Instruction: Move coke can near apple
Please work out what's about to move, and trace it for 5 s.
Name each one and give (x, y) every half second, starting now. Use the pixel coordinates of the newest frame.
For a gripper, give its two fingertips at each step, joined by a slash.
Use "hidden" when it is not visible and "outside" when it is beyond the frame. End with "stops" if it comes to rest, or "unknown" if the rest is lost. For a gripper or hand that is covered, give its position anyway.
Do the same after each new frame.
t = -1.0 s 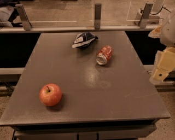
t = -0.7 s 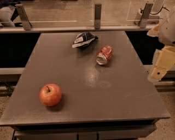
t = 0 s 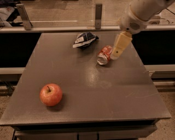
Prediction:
red coke can: (104, 55) (104, 55) (104, 55) (104, 55) (104, 55) (105, 55) (106, 53) (107, 52) (107, 50) (101, 54) (82, 68)
robot gripper: (113, 57)/(119, 23) (99, 52)/(107, 22) (100, 55)/(108, 27) (100, 61)/(109, 34) (99, 64)/(109, 40) (99, 63)/(107, 42) (102, 61)/(106, 41) (104, 58)/(105, 41) (105, 58)/(102, 37) (99, 63)/(95, 42) (83, 77)/(73, 56)

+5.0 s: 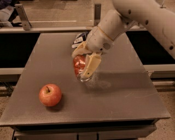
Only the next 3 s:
red coke can: (82, 68) (71, 78) (72, 79) (71, 80) (71, 82) stops
robot gripper: (83, 77)/(73, 56) (74, 87)/(61, 65) (74, 88)/(62, 67) (77, 91)/(61, 65) (80, 93)/(60, 63) (88, 92)/(67, 58) (107, 84)/(87, 47)

